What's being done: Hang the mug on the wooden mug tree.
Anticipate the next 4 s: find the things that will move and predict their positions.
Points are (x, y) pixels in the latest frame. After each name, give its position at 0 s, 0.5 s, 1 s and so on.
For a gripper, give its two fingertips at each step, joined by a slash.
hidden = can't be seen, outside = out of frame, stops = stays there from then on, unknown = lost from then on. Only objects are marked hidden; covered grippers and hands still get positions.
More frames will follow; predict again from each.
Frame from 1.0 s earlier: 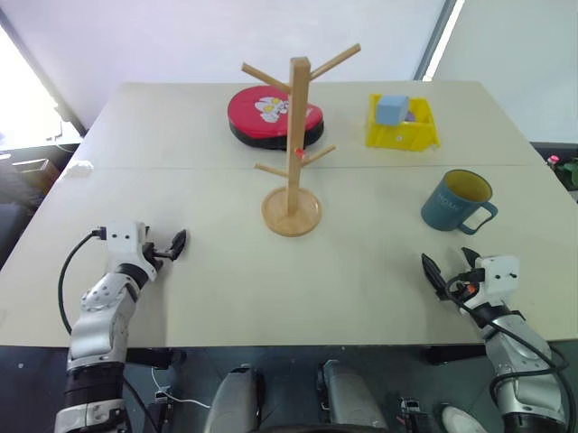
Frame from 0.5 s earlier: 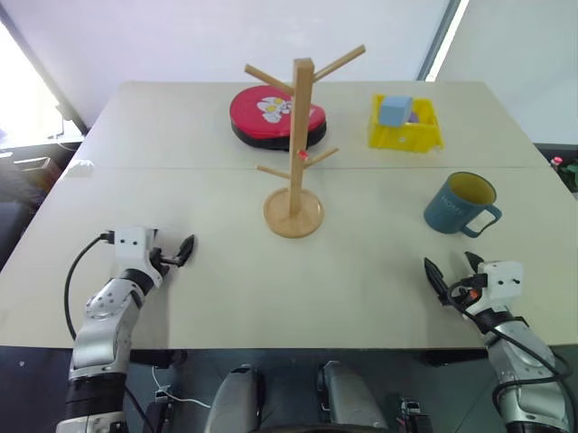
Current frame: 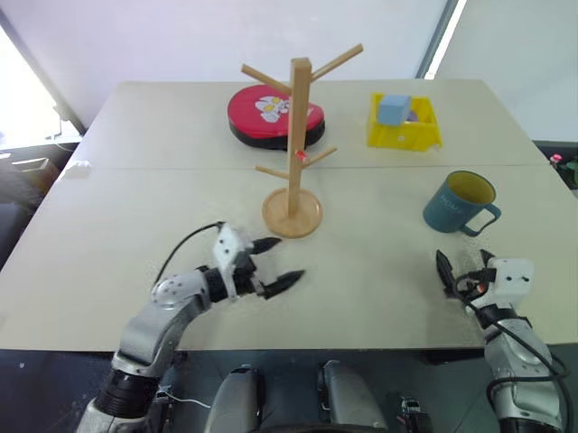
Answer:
teal mug with yellow interior: (459, 201) (459, 201) (457, 202) (450, 206) (405, 209) (303, 214) (285, 186) (277, 184) (279, 184)
left gripper: (281, 239)/(305, 271) (318, 249)/(336, 289) (319, 247)/(338, 287) (318, 245)/(338, 285) (303, 237)/(325, 275) (249, 218)/(273, 249) (215, 198)/(240, 227) (208, 189)/(232, 217) (210, 186)/(235, 215)
right gripper: (438, 250)/(480, 249) (463, 227)/(509, 233) (468, 218)/(503, 226) (471, 216)/(491, 216) (432, 212)/(441, 207) (326, 188)/(331, 181) (307, 158)/(312, 150) (297, 161)/(304, 150) (300, 169)/(312, 138)

